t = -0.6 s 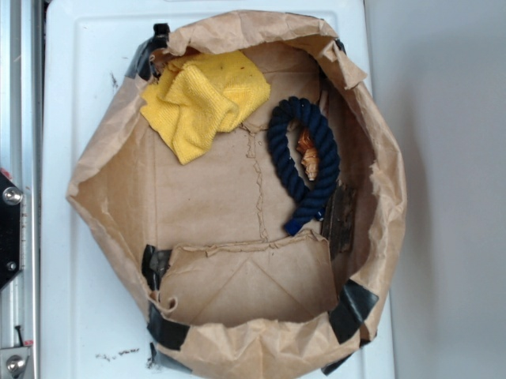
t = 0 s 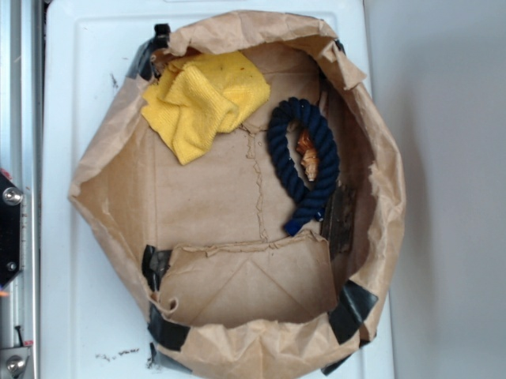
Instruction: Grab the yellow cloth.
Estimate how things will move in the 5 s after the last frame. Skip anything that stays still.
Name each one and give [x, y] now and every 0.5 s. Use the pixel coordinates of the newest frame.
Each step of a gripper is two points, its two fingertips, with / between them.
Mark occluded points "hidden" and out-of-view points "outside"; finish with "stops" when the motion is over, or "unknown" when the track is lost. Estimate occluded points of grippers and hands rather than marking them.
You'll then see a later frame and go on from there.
black robot gripper: outside outside [226, 162]/[240, 85] [235, 166]/[255, 91] [244, 169]/[271, 98] [244, 169]/[275, 101] [249, 181]/[279, 105] [256, 188]/[281, 111] [255, 190]/[279, 115] [248, 195]/[276, 120] [225, 189]/[255, 114]

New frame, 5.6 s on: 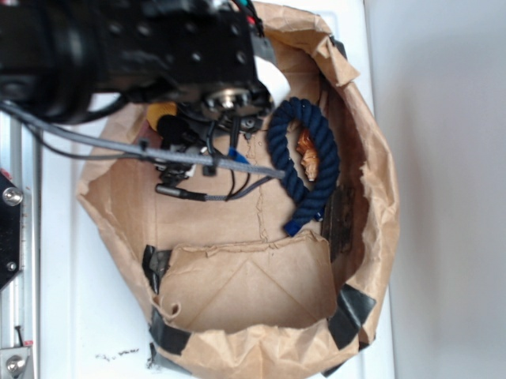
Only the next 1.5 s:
black robot gripper: [182, 158]/[217, 87] [199, 154]/[223, 94] [207, 136]/[215, 117] [206, 134]/[213, 118]

